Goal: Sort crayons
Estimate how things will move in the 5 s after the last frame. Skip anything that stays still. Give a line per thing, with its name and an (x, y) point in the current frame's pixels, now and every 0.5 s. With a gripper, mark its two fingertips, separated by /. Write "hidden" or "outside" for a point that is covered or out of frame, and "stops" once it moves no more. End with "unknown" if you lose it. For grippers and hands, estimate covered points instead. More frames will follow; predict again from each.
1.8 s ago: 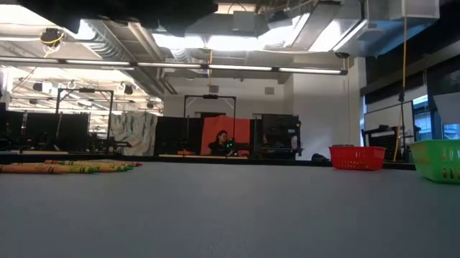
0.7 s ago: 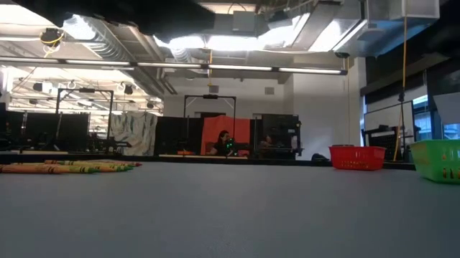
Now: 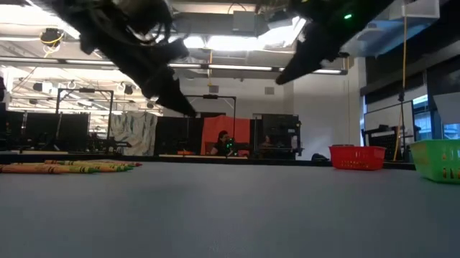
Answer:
red crayon: (117, 162) (117, 162) (117, 162) (117, 162) (117, 162) (129, 148) (160, 114) (193, 74) (200, 56) (200, 48) (209, 48)
robot's left gripper: (194, 115)/(195, 116) (154, 126)/(154, 128) (132, 151)/(129, 153) (128, 166)/(124, 167) (127, 167)/(127, 167) (132, 162)/(132, 162) (174, 106)/(174, 106) (204, 62)/(204, 62) (203, 37)/(203, 37) (203, 30)/(203, 30) (203, 30)/(203, 30)
robot's right gripper: (276, 83)/(280, 81) (252, 85)/(258, 87) (247, 91)/(253, 92) (248, 93)/(254, 93) (248, 92)/(254, 93) (246, 90)/(253, 91) (232, 75)/(239, 82) (225, 65)/(232, 75) (205, 58)/(211, 68) (190, 47)/(194, 56) (186, 46)/(186, 48)

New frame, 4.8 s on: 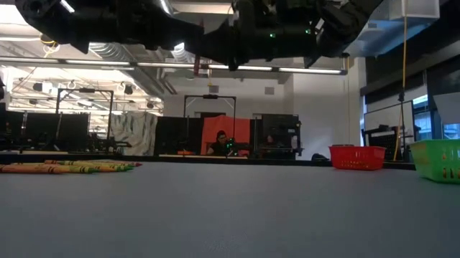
red crayon: (199, 48) (224, 47) (249, 46) hidden hidden hidden hidden hidden hidden hidden hidden
robot's left gripper: (203, 31)/(203, 31) (203, 31)/(202, 30) (195, 42)/(191, 39) (194, 36)/(189, 31) (186, 18)/(177, 10) (180, 11)/(170, 1) (177, 9)/outside (180, 28)/(173, 20) (174, 92)/(174, 93) (138, 125)/(136, 126) (133, 155)/(131, 156)
robot's right gripper: (186, 46)/(186, 47) (188, 59)/(188, 60) (227, 57)/(227, 57) (330, 11)/(329, 12) outside outside outside outside (307, 48)/(307, 49) (284, 89)/(287, 85) (276, 107)/(280, 102)

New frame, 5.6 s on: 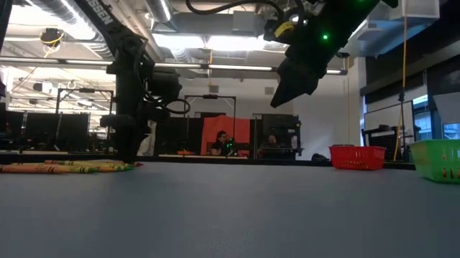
red crayon: (121, 164) (123, 163) (171, 104) (201, 58) (210, 27) (213, 20) (224, 22) (295, 32) hidden hidden hidden
robot's left gripper: (131, 167)/(128, 168) (132, 166)/(132, 166) (180, 105)/(180, 105) (210, 49)/(210, 49) (209, 7)/(209, 7) (216, 5)/(216, 5) (215, 8)/(213, 6) (201, 25)/(192, 20) (203, 27)/(194, 23) (205, 30)/(198, 27) (205, 30)/(198, 27)
robot's right gripper: (273, 106)/(277, 100) (272, 105)/(276, 100) (267, 100)/(271, 94) (247, 80)/(251, 75) (213, 53)/(215, 55) (206, 26)/(209, 31) (209, 35)/(209, 36) (285, 39)/(284, 40) (448, 38)/(444, 41) outside outside

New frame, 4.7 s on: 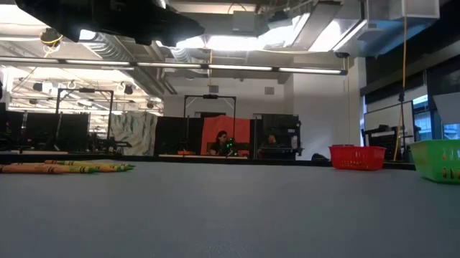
orange crayon: (98, 161) (98, 161) (98, 161) (98, 161) (98, 161) (98, 161) (98, 161) (98, 161) (100, 159) (134, 124) (186, 69)
robot's left gripper: (205, 30)/(198, 27) (205, 30)/(198, 27) (210, 23)/(208, 20) (176, 91)/(173, 92) (122, 111)/(116, 112) (101, 143)/(93, 144) (99, 159)/(91, 161) (96, 165)/(88, 167) (92, 166)/(92, 166) (130, 131)/(130, 131) (193, 63)/(193, 63)
robot's right gripper: outside outside outside (325, 56)/(328, 56) (282, 88)/(286, 84) (253, 79)/(254, 80) (252, 80)/(253, 82) (253, 81)/(253, 83) (253, 81)/(253, 83) (281, 64)/(282, 64) (285, 51)/(287, 52)

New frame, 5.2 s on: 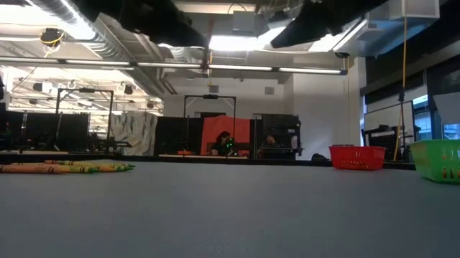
orange crayon: (208, 47) (230, 47) (230, 43) (263, 52) (345, 80) (427, 108) hidden hidden hidden hidden hidden
robot's left gripper: (210, 45)/(209, 45) (232, 45)/(232, 45) (232, 37)/(232, 37) (230, 44)/(228, 44) (223, 47)/(220, 47) (222, 49)/(219, 49) (222, 50)/(219, 50) (203, 69)/(200, 71) (130, 111)/(126, 112) (101, 137)/(97, 139) (95, 156)/(90, 157)
robot's right gripper: (270, 45)/(273, 46) (231, 35)/(234, 36) (223, 23)/(223, 24) (236, 26)/(236, 26) (318, 54)/(318, 55) (410, 107)/(410, 108) (437, 136)/(438, 135) (337, 64)/(337, 71) (282, 63)/(284, 65) (272, 80)/(274, 82) (273, 79)/(274, 83)

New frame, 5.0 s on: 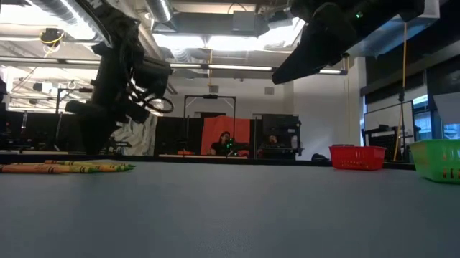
orange crayon: (85, 163) (85, 163) (85, 163) (90, 157) (132, 115) (185, 63) (213, 35) (225, 29) (226, 25) (306, 58) (386, 91)
robot's left gripper: (95, 156)/(90, 157) (95, 159)/(90, 160) (91, 167)/(87, 168) (92, 166)/(91, 166) (136, 121)/(135, 121) (194, 55)/(194, 55) (216, 25)/(216, 25) (227, 19)/(226, 18) (227, 21)/(225, 18) (200, 50)/(197, 47) (199, 56)/(197, 55)
robot's right gripper: (273, 79)/(274, 83) (272, 83)/(273, 87) (272, 87)/(273, 90) (273, 87)/(273, 90) (273, 88)/(273, 91) (254, 65)/(258, 73) (220, 44)/(226, 51) (212, 46)/(214, 48) (222, 59)/(222, 59) (293, 69)/(293, 69) (407, 105)/(407, 104)

